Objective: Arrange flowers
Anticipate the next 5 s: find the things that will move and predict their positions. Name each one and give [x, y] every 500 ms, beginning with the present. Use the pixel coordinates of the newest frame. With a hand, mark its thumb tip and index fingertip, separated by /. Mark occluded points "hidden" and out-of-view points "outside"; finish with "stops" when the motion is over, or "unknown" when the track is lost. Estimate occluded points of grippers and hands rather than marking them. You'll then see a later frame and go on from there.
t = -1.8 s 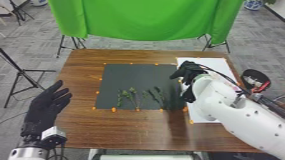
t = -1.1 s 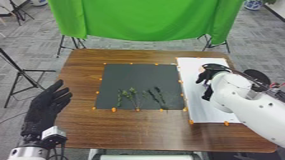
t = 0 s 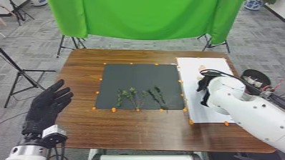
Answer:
left hand: [62, 81]/[69, 89] [63, 81]/[69, 89] [61, 81]/[68, 89] [58, 82]/[64, 90] [40, 84]/[49, 93] [31, 85]/[40, 93] [38, 81]/[47, 89] [39, 79]/[47, 88] [40, 80]/[48, 88] [42, 79]/[50, 88] [43, 79]/[51, 88]
right hand: [204, 91]/[198, 91] [204, 92]/[200, 92] [203, 89]/[200, 90] [196, 79]/[193, 79] [159, 75]/[155, 76] [122, 83]/[118, 84] [109, 96]/[106, 97] [110, 99]/[106, 99] [110, 99]/[105, 98] [111, 99]/[106, 98] [112, 98]/[106, 97]

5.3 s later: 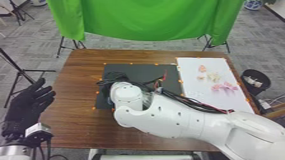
left hand: [43, 80]/[51, 88] [40, 86]/[49, 93] [49, 89]/[57, 96] [56, 87]/[63, 95] [53, 85]/[61, 93] [53, 84]/[61, 92] [54, 84]/[61, 92] [53, 84]/[61, 92] [47, 86]/[56, 94] [42, 85]/[50, 93] [48, 76]/[56, 84]
right hand: [113, 98]/[105, 96] [114, 84]/[103, 85] [167, 72]/[153, 71] [199, 79]/[191, 80] [213, 85]/[205, 86] [214, 89]/[207, 90] [214, 91]/[208, 93] [209, 89]/[206, 90] [184, 78]/[181, 79] [136, 69]/[132, 70] [129, 78]/[125, 79]

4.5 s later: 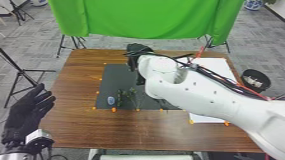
large pink lily: hidden hidden [229, 89] [229, 89] [229, 89] hidden hidden hidden hidden [223, 89] hidden
left hand: [42, 85]/[50, 93] [48, 76]/[56, 84] [54, 66]/[61, 74] [53, 67]/[61, 75] [53, 68]/[60, 77] [52, 73]/[60, 82] [52, 80]/[60, 88] [54, 83]/[62, 91] [56, 83]/[63, 91] [56, 84]/[64, 92] [59, 85]/[66, 93]
right hand: [136, 69]/[132, 70] [129, 78]/[125, 79] [122, 88]/[118, 87] [121, 86]/[114, 87] [120, 85]/[111, 86] [152, 84]/[142, 86] [193, 84]/[182, 85] [219, 86]/[208, 87] [225, 89]/[216, 88] [225, 90]/[218, 89] [223, 88]/[218, 86]

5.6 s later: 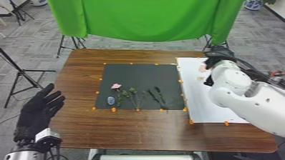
large pink lily: [208, 68] hidden hidden hidden hidden hidden hidden hidden hidden hidden [131, 89]
left hand: [52, 85]/[60, 93] [53, 84]/[61, 92] [55, 84]/[62, 92] [56, 83]/[64, 91] [58, 83]/[65, 90] [60, 82]/[67, 90] [62, 82]/[68, 89] [62, 82]/[69, 90] [62, 82]/[69, 90] [60, 85]/[67, 93] [60, 85]/[67, 93]
right hand: [211, 69]/[206, 68] [185, 76]/[180, 74] [159, 82]/[154, 80] [138, 88]/[133, 86] [135, 89]/[130, 87] [133, 90]/[127, 88] [131, 91]/[124, 89] [131, 90]/[123, 88] [133, 90]/[122, 88] [142, 82]/[131, 81] [171, 74]/[162, 75]

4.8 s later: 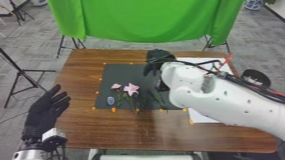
small peach flower bud: hidden hidden hidden [201, 78] [201, 78] [202, 74] [181, 67] [144, 81] [142, 89] [141, 92] [141, 92]
left hand: [59, 86]/[66, 94] [61, 84]/[69, 92] [62, 84]/[70, 92] [63, 83]/[70, 91] [63, 82]/[70, 90] [64, 82]/[71, 90] [59, 83]/[67, 91] [59, 84]/[67, 92] [61, 84]/[68, 92] [63, 84]/[70, 92] [64, 84]/[70, 92]
right hand: [155, 75]/[145, 75] [196, 74]/[188, 75] [198, 76]/[191, 78] [200, 79]/[193, 80] [203, 80]/[200, 80] [204, 76]/[202, 75] [184, 68]/[181, 68] [147, 82]/[144, 81] [146, 89]/[142, 88] [146, 92]/[141, 90] [148, 92]/[141, 90]

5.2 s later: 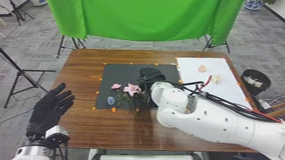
cream white flower: [216, 79] hidden hidden hidden hidden [216, 79] [217, 79] [218, 80] [196, 68] [170, 68] [151, 79]
right hand: [148, 92]/[141, 90] [162, 83]/[153, 82] [176, 73]/[165, 75] [190, 72]/[179, 74] [206, 76]/[195, 77] [218, 79]/[209, 80] [219, 81]/[213, 81] [221, 82]/[217, 81] [200, 71]/[196, 70] [175, 71]/[171, 71] [155, 81]/[151, 81]

